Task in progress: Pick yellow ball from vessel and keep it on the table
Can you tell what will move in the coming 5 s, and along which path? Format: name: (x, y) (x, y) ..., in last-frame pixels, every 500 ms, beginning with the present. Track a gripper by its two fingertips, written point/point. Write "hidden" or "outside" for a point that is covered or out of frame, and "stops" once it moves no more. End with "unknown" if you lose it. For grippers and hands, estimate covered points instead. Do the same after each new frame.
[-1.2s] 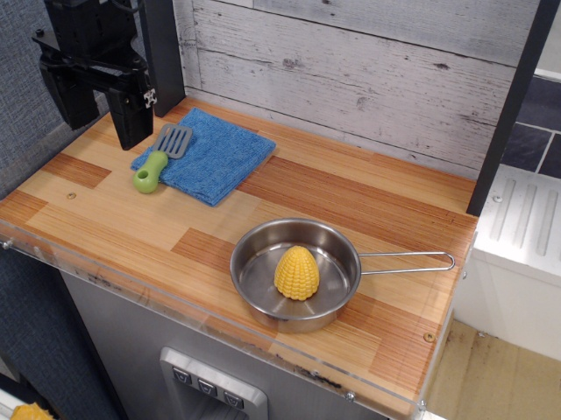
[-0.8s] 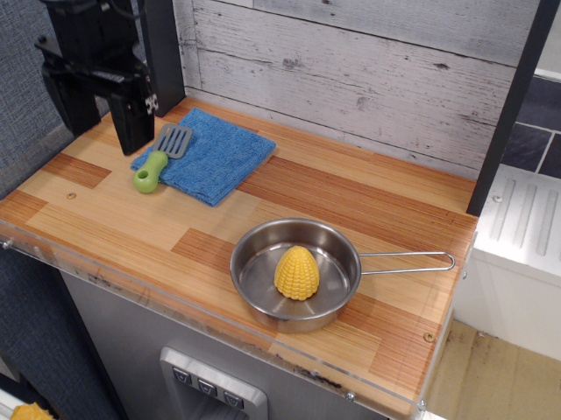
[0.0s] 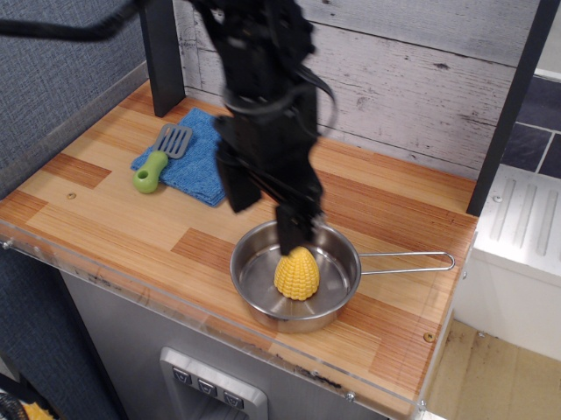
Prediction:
yellow toy corn: (296, 273) (294, 270) (293, 267) (291, 262) (296, 255) (217, 167) (129, 150) (57, 157) (64, 186) (72, 194) (74, 196)
steel pan with wire handle: (298, 274) (294, 271) (289, 269) (287, 267) (286, 264) stops
black robot gripper: (245, 206)/(296, 249) (253, 216)/(297, 258) (261, 226)/(298, 267) (266, 235)/(295, 267) (271, 240)/(295, 262) (184, 152)/(208, 165) (96, 136)/(122, 147) (25, 147)/(53, 157) (32, 182)/(61, 188) (37, 189)/(80, 201) (60, 118)/(111, 136)

